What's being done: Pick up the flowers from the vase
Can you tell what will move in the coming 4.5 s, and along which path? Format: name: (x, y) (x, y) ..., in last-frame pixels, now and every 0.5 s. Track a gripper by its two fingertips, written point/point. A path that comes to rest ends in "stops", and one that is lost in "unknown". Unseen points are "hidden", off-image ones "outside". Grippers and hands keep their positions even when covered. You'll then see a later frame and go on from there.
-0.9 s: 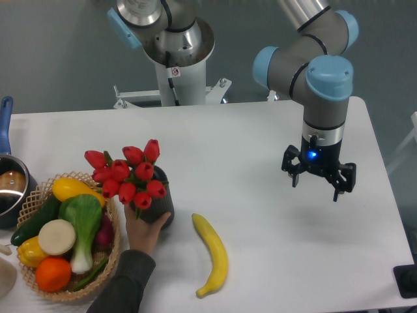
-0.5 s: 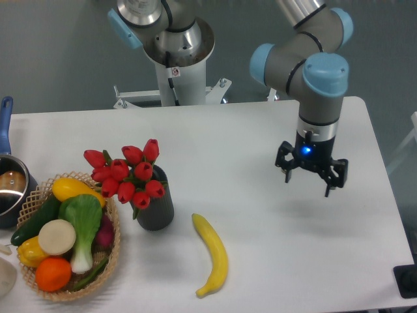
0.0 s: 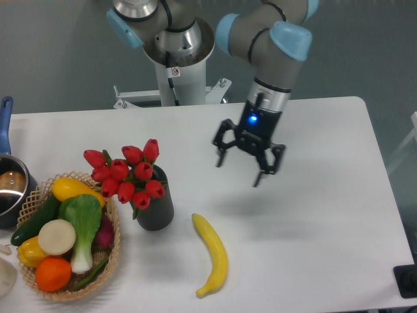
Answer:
red tulip bouquet: (128, 177) (128, 177) (128, 177) (128, 176) (129, 173) (134, 161) (149, 142) (192, 117) (271, 117) (310, 145)
gripper: (272, 181)/(237, 166) (186, 176)/(156, 150) (156, 181)/(130, 151) (146, 195)/(127, 171) (137, 184)/(137, 184) (136, 170)/(136, 170) (146, 154)/(146, 154) (183, 128)/(183, 128) (266, 133)/(266, 133) (310, 162)/(310, 161)

